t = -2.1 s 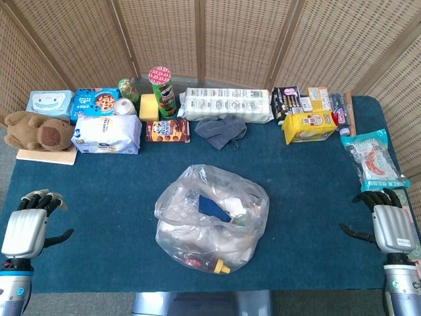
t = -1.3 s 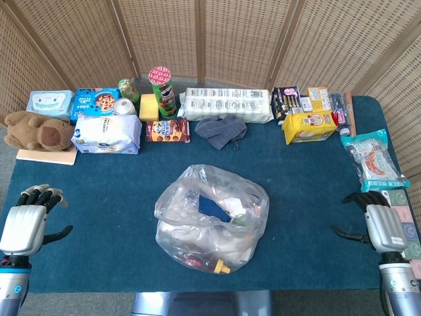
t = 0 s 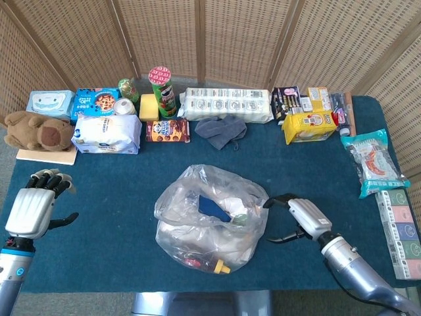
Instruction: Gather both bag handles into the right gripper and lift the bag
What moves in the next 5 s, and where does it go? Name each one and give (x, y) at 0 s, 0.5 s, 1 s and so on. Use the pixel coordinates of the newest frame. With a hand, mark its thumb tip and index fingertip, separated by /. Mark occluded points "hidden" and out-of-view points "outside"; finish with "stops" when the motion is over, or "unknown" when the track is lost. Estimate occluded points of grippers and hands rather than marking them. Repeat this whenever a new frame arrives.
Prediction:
left robot hand: (78, 214)/(74, 192) (80, 212)/(77, 190) (81, 211)/(78, 189) (84, 209)/(82, 186) (83, 208)/(81, 186) (81, 207)/(79, 186) (81, 207)/(79, 185) (84, 209)/(82, 188) (88, 209)/(86, 187) (98, 204)/(97, 183) (105, 200)/(106, 179)
right robot hand: (267, 240)/(264, 207) (245, 237)/(249, 203) (236, 235)/(238, 206) (241, 231)/(245, 201) (234, 232)/(243, 198) (225, 232)/(235, 202) (244, 192)/(234, 194) (269, 169)/(244, 185) (277, 163)/(256, 172) (271, 177)/(257, 180) (266, 188)/(250, 188)

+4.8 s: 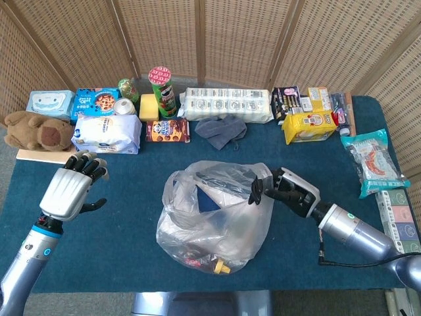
left robot hand: (106, 200)/(107, 179) (103, 200)/(104, 179) (105, 200)/(106, 179) (107, 200)/(109, 178) (113, 197)/(117, 173) (138, 195)/(148, 170) (168, 193)/(182, 170) (184, 177)/(197, 160) (187, 169)/(200, 154) (165, 183)/(180, 164) (156, 199)/(173, 176)
right robot hand: (265, 192)/(253, 192) (266, 182)/(244, 182) (259, 183)/(242, 175) (254, 185)/(240, 171) (254, 184)/(239, 169) (256, 183)/(239, 168) (256, 182)/(238, 167) (256, 182)/(237, 168) (259, 181)/(240, 168) (261, 179)/(242, 167) (262, 177)/(242, 166)

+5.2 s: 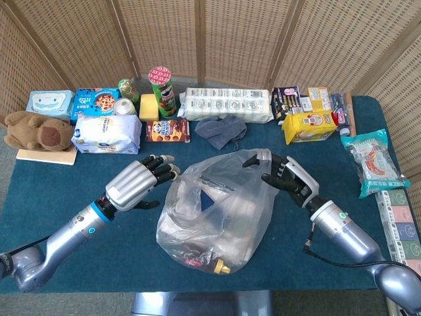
left robot hand: (159, 203)/(177, 179) (183, 197)/(196, 182) (190, 193)/(202, 180) (189, 197)/(202, 178) (197, 192)/(208, 178) (209, 176)/(216, 166) (221, 166)/(230, 153) (227, 161)/(239, 147) (231, 159)/(245, 147) (233, 159)/(248, 146) (231, 156)/(246, 143)
right robot hand: (262, 176)/(243, 166) (260, 178)/(240, 168) (259, 179)/(239, 169) (261, 180)/(240, 170) (261, 182)/(240, 172) (259, 183)/(237, 173) (256, 184)/(231, 176) (251, 187)/(225, 179) (247, 187)/(222, 181) (247, 184)/(222, 178) (251, 176)/(223, 174)

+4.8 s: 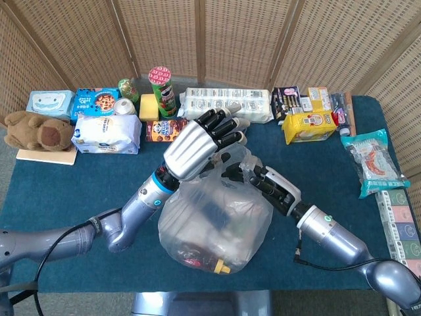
left robot hand: (230, 155)/(245, 142) (232, 158)/(248, 145) (239, 158)/(256, 145) (244, 158)/(261, 144) (246, 158)/(264, 145) (247, 159)/(266, 145) (246, 157)/(266, 142) (247, 155)/(268, 139) (252, 157)/(276, 138) (254, 159)/(278, 130) (249, 162)/(270, 124)
right robot hand: (251, 179)/(222, 175) (252, 171)/(224, 173) (249, 171)/(226, 178) (247, 173)/(215, 178) (245, 174)/(215, 179) (244, 174)/(214, 180) (242, 177)/(206, 184) stops

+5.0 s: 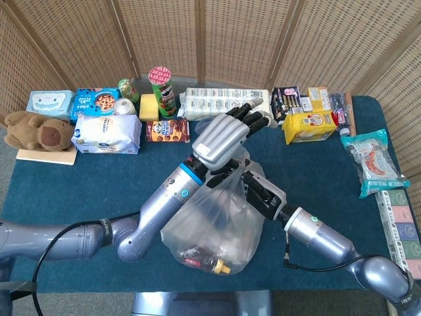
left robot hand: (249, 162)/(270, 124) (242, 167)/(267, 127) (235, 170)/(263, 128) (233, 169)/(257, 124) (219, 171)/(252, 125) (211, 172)/(261, 116) (209, 171)/(268, 113) (215, 169)/(263, 112) (214, 168)/(263, 113) (209, 168)/(268, 108) (210, 167)/(269, 108)
right robot hand: (243, 176)/(207, 185) (243, 175)/(208, 184) (243, 174)/(209, 183) (243, 173)/(209, 183) (242, 172)/(210, 183) (240, 174)/(207, 184) (239, 173)/(205, 182) (244, 171)/(211, 180) (244, 169)/(209, 178) (240, 170)/(204, 179) (240, 168)/(202, 178)

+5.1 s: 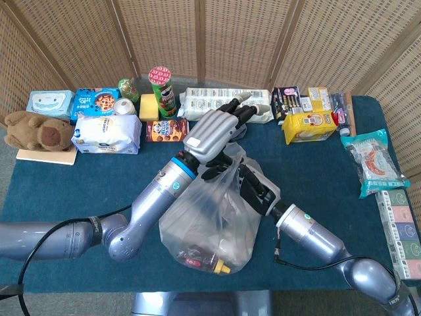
translucent plastic bag of groceries: (211, 210) (211, 210) (211, 210) (211, 210) (211, 210) (211, 210) (211, 210) (212, 209) (214, 208) (214, 209) (222, 194)
left robot hand: (210, 167)/(269, 109) (210, 167)/(270, 109) (220, 166)/(270, 108) (228, 164)/(269, 108) (228, 163)/(263, 107) (220, 165)/(254, 113) (212, 171)/(241, 121) (199, 182)/(226, 129) (155, 178)/(168, 121) (103, 191)/(99, 138) (80, 219)/(70, 171)
right robot hand: (240, 167)/(201, 177) (237, 169)/(200, 182) (237, 169)/(201, 187) (237, 170)/(206, 196) (237, 170)/(214, 206) (241, 165)/(228, 207) (246, 162)/(232, 204) (251, 157)/(235, 200) (262, 153)/(243, 195) (259, 159)/(244, 196) (260, 145)/(247, 180)

